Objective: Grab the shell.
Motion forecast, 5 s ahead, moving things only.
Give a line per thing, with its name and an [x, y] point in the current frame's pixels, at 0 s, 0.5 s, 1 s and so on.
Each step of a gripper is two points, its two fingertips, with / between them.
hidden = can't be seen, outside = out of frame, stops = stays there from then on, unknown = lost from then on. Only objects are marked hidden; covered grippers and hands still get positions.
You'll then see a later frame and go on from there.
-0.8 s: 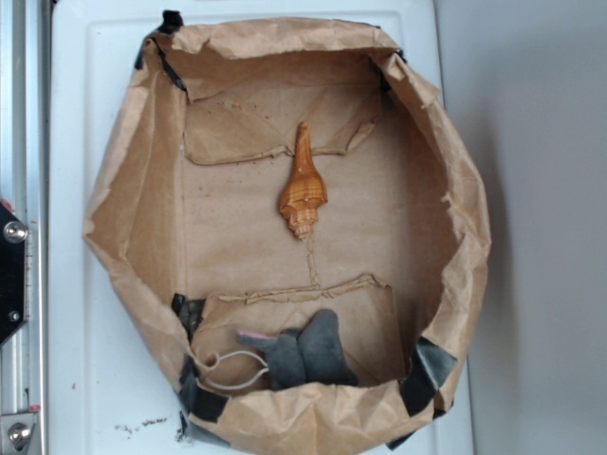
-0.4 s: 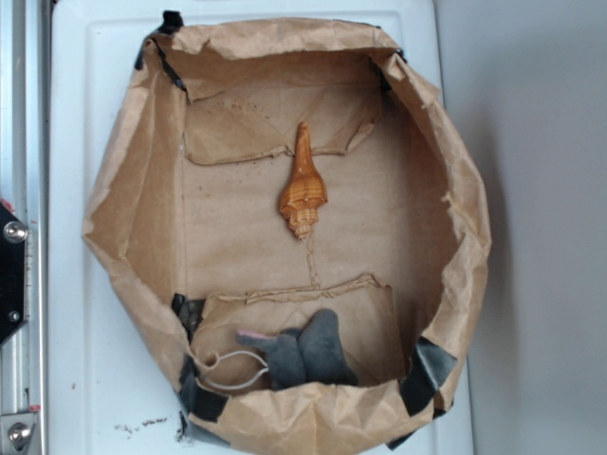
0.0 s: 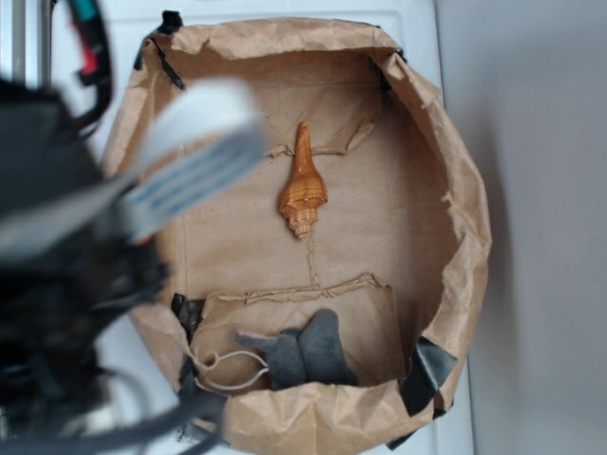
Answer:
black robot gripper: [38, 318]/[109, 261] [141, 254]/[212, 190] [177, 235]/[245, 172] [206, 236]/[273, 178] [223, 242]/[286, 185] [245, 240]/[304, 184] [286, 220]/[345, 167] [290, 218]/[347, 169] [278, 213]/[334, 169] [277, 210]/[326, 170] [279, 209]/[328, 168]

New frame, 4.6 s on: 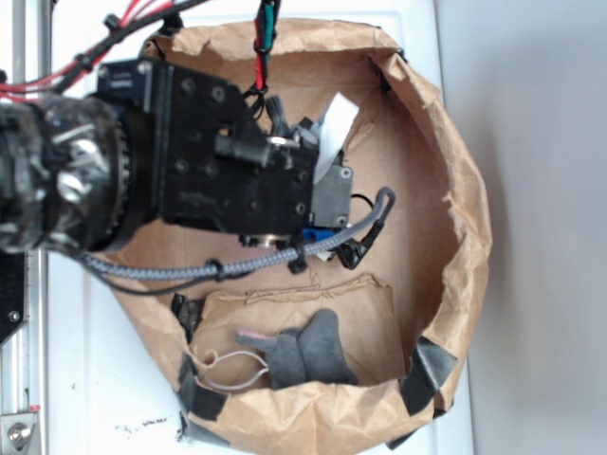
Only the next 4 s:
orange spiral seashell: hidden hidden hidden hidden [297, 176] hidden hidden hidden [283, 202]
black robot gripper: [277, 209]/[324, 171] [279, 209]/[329, 168] [282, 209]/[334, 165] [284, 209]/[339, 162] [299, 199]/[356, 152] [288, 197]/[341, 157] [277, 194]/[327, 163] [277, 198]/[317, 176] [263, 218]/[305, 194]

